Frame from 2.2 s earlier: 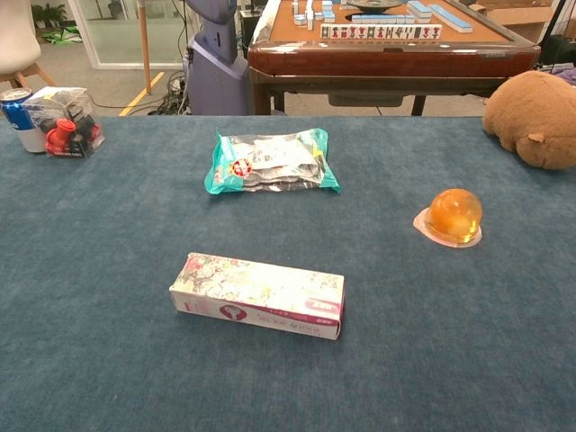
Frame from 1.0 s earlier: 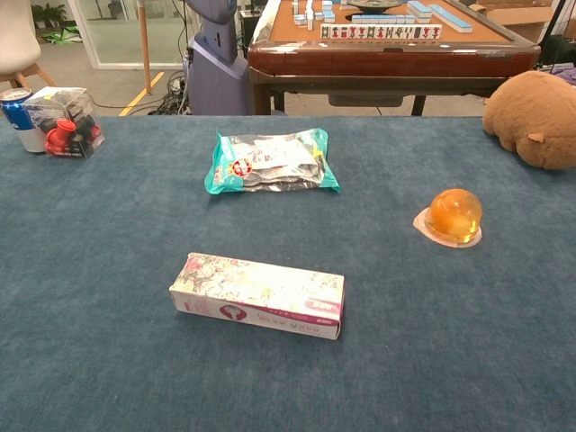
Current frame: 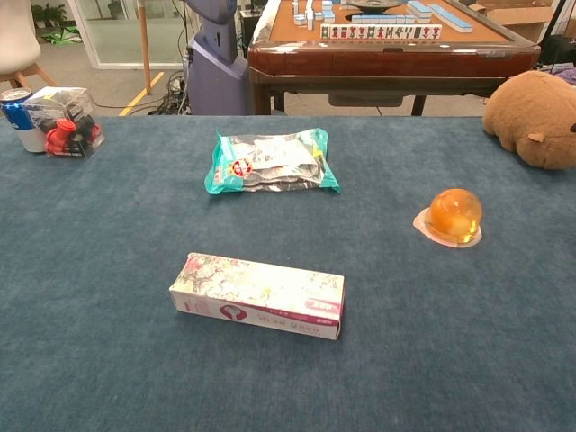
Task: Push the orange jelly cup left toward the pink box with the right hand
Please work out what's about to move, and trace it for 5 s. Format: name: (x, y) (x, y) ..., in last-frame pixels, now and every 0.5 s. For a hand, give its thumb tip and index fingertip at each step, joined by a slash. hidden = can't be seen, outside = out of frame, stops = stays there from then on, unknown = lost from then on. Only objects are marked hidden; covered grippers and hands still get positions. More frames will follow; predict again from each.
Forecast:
orange jelly cup: (451, 219) (451, 219) (451, 219) (451, 219) (451, 219) (451, 219) (447, 219) (431, 221) (411, 224) (397, 227) (392, 228)
right robot hand: outside (551, 221)/(526, 142) (525, 237)/(500, 162) (515, 253)/(489, 180) (512, 264)/(486, 193) (510, 269)/(484, 200) (506, 271)/(480, 203) (479, 269)/(454, 200) (453, 269)/(428, 200) (436, 264)/(411, 194) (445, 214)/(415, 140)

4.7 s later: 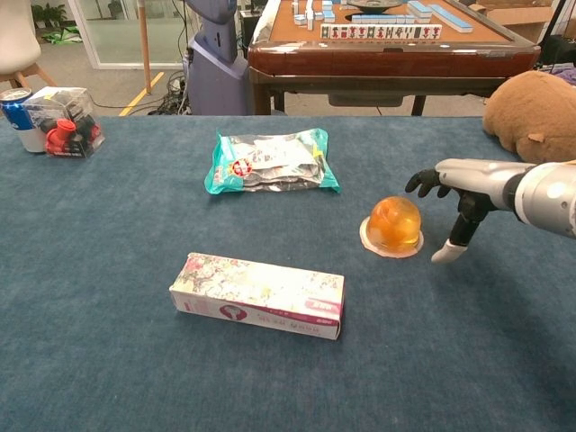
orange jelly cup: (392, 228) (392, 228) (392, 228) (392, 228) (387, 227) (369, 228) (340, 233) (311, 239) (311, 239) (305, 239) (286, 236)
right robot hand: (433, 260)/(407, 190) (456, 175)/(423, 96) (443, 184)/(390, 112) (432, 200)/(369, 135) (418, 213)/(352, 153) (392, 215)/(329, 156) (361, 213)/(302, 157) (329, 212)/(276, 161) (349, 229)/(284, 164) (331, 237)/(268, 171) (310, 233)/(252, 160)

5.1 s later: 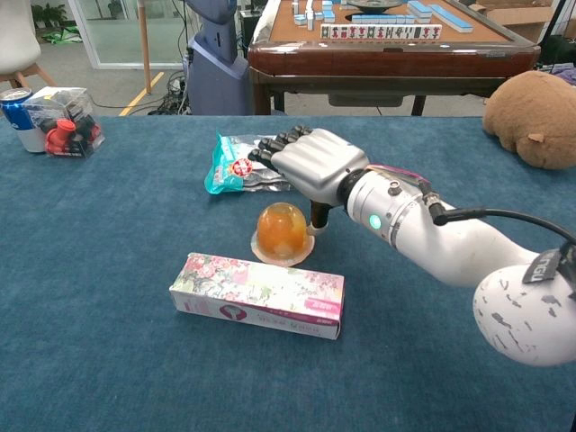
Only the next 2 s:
right robot hand: (306, 231)/(249, 158) (348, 196)/(291, 112) (469, 169)/(413, 69) outside outside

